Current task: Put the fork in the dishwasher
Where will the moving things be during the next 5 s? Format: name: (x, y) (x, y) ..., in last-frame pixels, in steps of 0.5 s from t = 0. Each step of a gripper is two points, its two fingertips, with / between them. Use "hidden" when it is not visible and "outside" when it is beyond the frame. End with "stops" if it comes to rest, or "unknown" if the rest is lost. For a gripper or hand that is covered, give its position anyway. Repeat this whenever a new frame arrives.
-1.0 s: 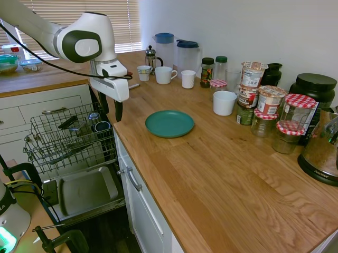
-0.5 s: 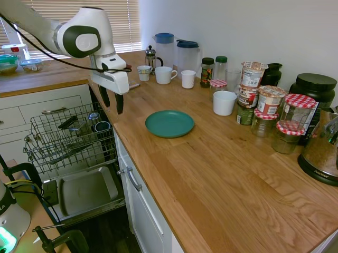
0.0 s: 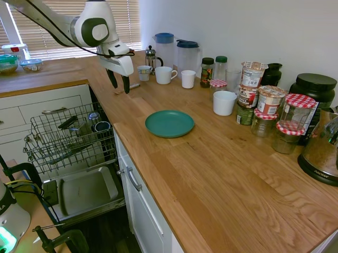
metal fork with white handle: (128, 89) (128, 89) (128, 89) (128, 89) (128, 89) (128, 89) (129, 86) (131, 78) (115, 75) (83, 86) (71, 94)
robot gripper with black fingers: (116, 87)/(127, 93) (120, 81)/(130, 86) (121, 84)/(131, 89) (121, 87)/(131, 92) (121, 88)/(130, 93) (124, 89)/(129, 92) (127, 87)/(129, 88) (129, 80)/(131, 81) (113, 76)/(115, 77) (83, 87)/(85, 88) (72, 94)/(73, 96)

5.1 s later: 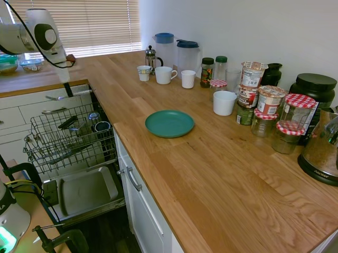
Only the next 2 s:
metal fork with white handle: (69, 95) (59, 116) (61, 138) (68, 145) (70, 146)
robot gripper with black fingers: (70, 95)/(71, 97) (59, 116)/(60, 118) (61, 138)/(62, 139) (68, 144)/(69, 146) (69, 145)/(71, 149)

